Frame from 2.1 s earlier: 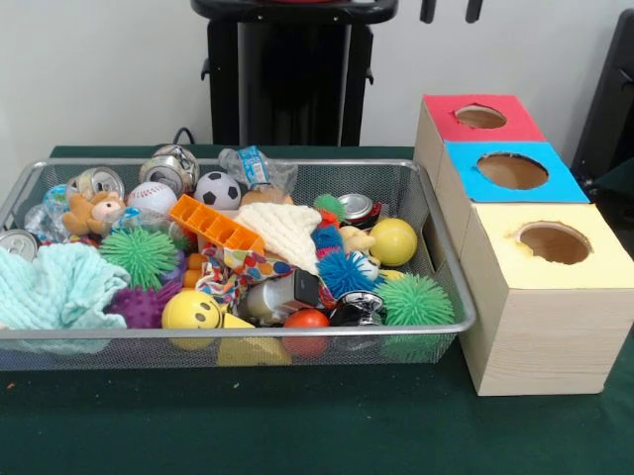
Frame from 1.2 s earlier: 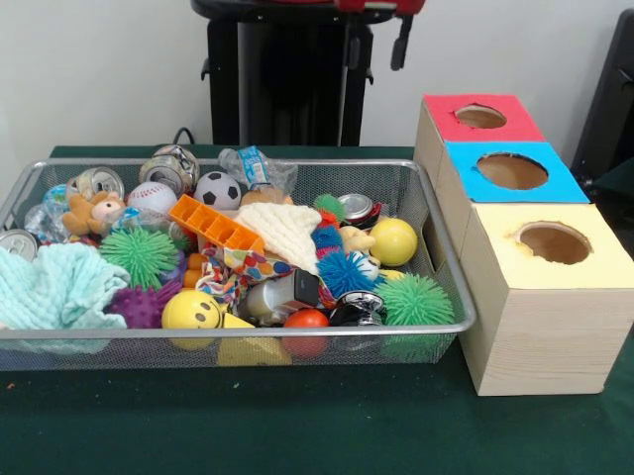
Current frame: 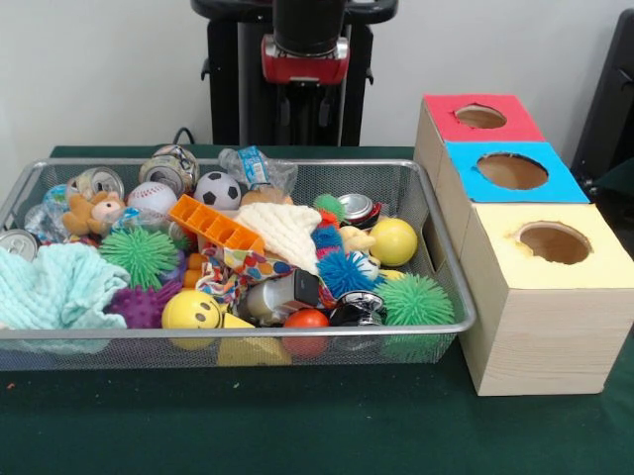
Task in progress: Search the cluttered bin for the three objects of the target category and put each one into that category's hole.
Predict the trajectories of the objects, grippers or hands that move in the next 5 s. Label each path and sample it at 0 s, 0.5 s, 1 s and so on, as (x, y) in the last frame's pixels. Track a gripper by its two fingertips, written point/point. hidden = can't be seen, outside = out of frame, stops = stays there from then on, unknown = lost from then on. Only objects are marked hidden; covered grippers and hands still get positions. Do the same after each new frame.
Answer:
gripper: (314, 125)/(284, 124) (310, 139)/(279, 139) (322, 140)/(290, 141) (321, 146)/(288, 148) (303, 168)/(269, 169) (290, 198)/(254, 200) (276, 233)/(243, 236) (269, 254)/(237, 257) (269, 254)/(236, 257) (265, 229)/(231, 232) (254, 211)/(220, 212)

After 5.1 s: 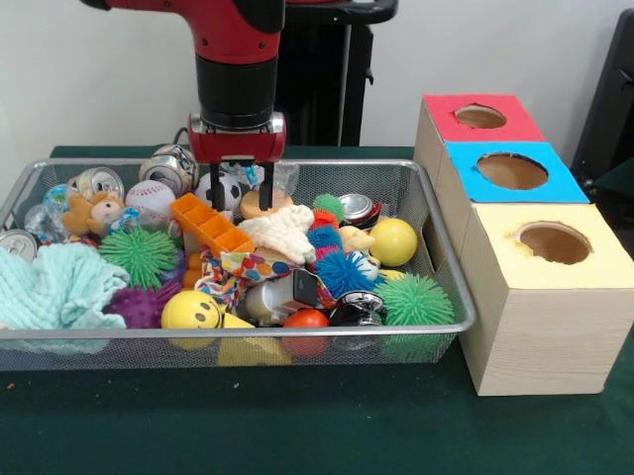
orange toy brick: (212, 227) (227, 225) (227, 225) (227, 225) (227, 225) (227, 225) (227, 225) (226, 224) stops
grey bottle with black end: (282, 296) (282, 296) (282, 296) (282, 296) (282, 296) (282, 296) (282, 296) (284, 297) (289, 300) (293, 304) (294, 303)
gripper: (254, 210)/(220, 212) (274, 201)/(239, 204) (317, 218)/(282, 224) (335, 219)/(298, 227) (323, 206)/(283, 215) (269, 231)/(229, 240) (263, 259)/(226, 270) (286, 276)/(251, 288) (305, 285)/(272, 299) (286, 296)/(278, 299) (284, 302)/(284, 302)

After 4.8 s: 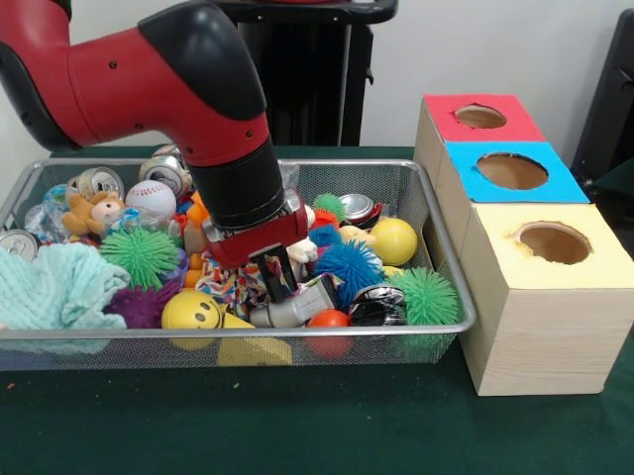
polka-dot cloth: (276, 280) (286, 266) (313, 249) (341, 220) (356, 176) (380, 138) (420, 107) (445, 97) (445, 105) (464, 111) (498, 107)
gripper: (284, 302)/(284, 302) (291, 284)/(291, 284) (323, 242)/(323, 242) (356, 206)/(356, 206) (371, 164)/(371, 164) (395, 128)/(395, 128) (447, 93)/(447, 93) (468, 83)/(468, 83) (448, 104)/(448, 104) (479, 107)/(479, 107) (521, 99)/(521, 99)

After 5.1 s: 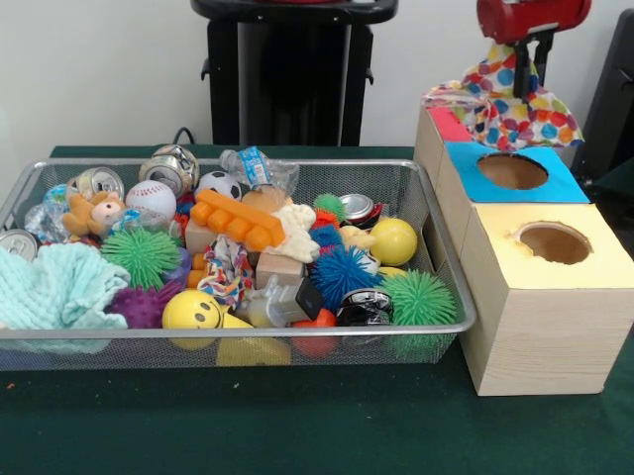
polka-dot cloth: (506, 106) (521, 108) (533, 113) (544, 114) (561, 122) (580, 137) (582, 154) (581, 172) (581, 177) (588, 175) (596, 168)
gripper: (526, 97)/(526, 97) (541, 103)/(541, 103) (555, 108)/(555, 108) (562, 108)/(562, 108) (584, 117)/(584, 117) (607, 131)/(607, 131) (604, 148)/(604, 148) (588, 176)/(588, 176) (590, 183)/(590, 183) (606, 178)/(606, 178) (616, 167)/(616, 167)

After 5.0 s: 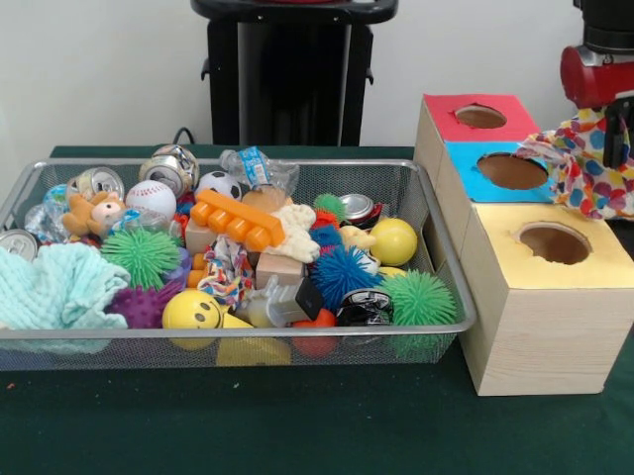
polka-dot cloth: (596, 168) (582, 174) (556, 192) (561, 217) (572, 236) (568, 237) (561, 230) (560, 233) (558, 246) (559, 252) (561, 257)
gripper: (616, 168)/(616, 168) (601, 172)/(601, 172) (565, 182)/(565, 182) (565, 210)/(565, 210) (581, 243)/(581, 243) (577, 254)/(577, 254) (545, 254)/(545, 254) (545, 259)/(545, 259) (543, 285)/(543, 285) (542, 291)/(542, 291) (548, 308)/(548, 308)

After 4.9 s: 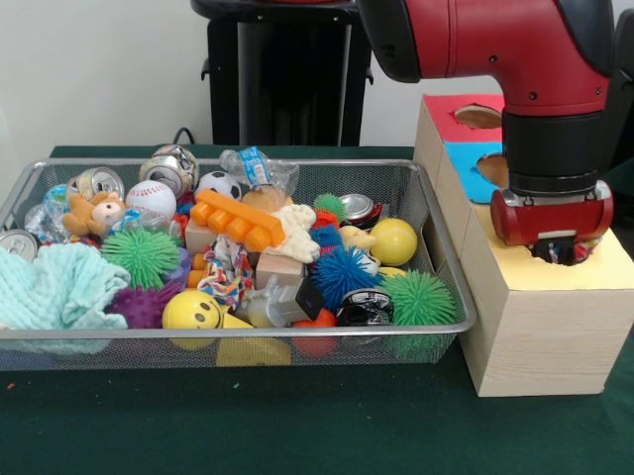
gripper: (547, 305)/(547, 305) (552, 315)/(549, 315) (559, 314)/(539, 316) (559, 314)/(539, 316) (559, 313)/(540, 315) (560, 313)/(540, 315) (560, 312)/(540, 314) (562, 307)/(537, 310) stops

